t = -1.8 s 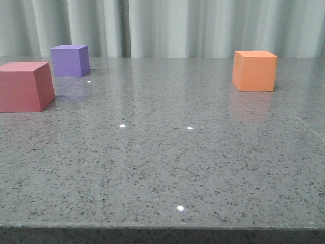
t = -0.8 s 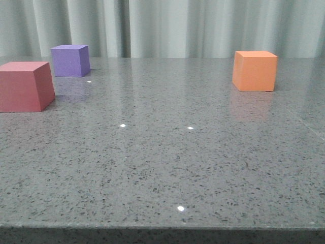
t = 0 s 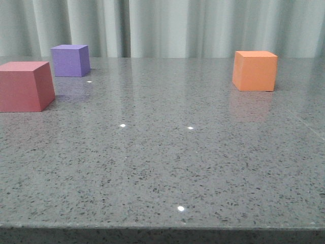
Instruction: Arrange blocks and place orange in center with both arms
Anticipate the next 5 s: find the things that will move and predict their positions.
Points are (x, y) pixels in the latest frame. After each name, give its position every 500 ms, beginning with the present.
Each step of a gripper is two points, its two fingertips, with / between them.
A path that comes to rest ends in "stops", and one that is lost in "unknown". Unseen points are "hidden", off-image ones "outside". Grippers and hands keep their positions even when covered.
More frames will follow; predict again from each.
orange block: (254, 71) (254, 71) (254, 71) (256, 70) (248, 61) (185, 51) (150, 60) (147, 67) (147, 71) stops
robot's right gripper: outside outside (270, 4)/(310, 8) (243, 43)/(276, 46) (240, 59)/(265, 61) (173, 36)/(199, 38) (134, 53)/(160, 56) (134, 62)/(164, 64) (136, 34)/(170, 36) outside outside

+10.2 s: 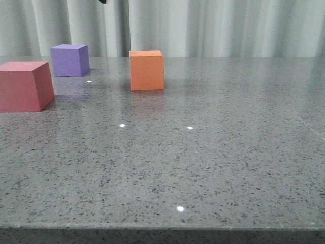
orange block: (147, 71) (147, 71) (147, 71) (145, 70) (126, 43) (75, 7) (38, 25) (44, 53) (48, 69) stops
robot's left gripper: outside (126, 24)/(160, 17) (129, 45)/(162, 41) (133, 59)/(160, 56) (128, 38)/(151, 35) outside (22, 17)/(46, 15) (34, 45)/(56, 43) (39, 59)/(61, 57) (38, 59)/(60, 57) (30, 61)/(66, 58)

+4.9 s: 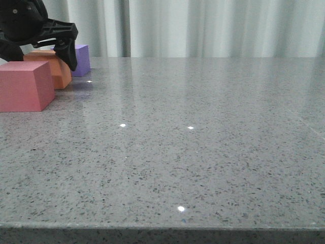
robot's left gripper: (31, 63)/(67, 60) outside outside outside outside outside outside outside outside stops

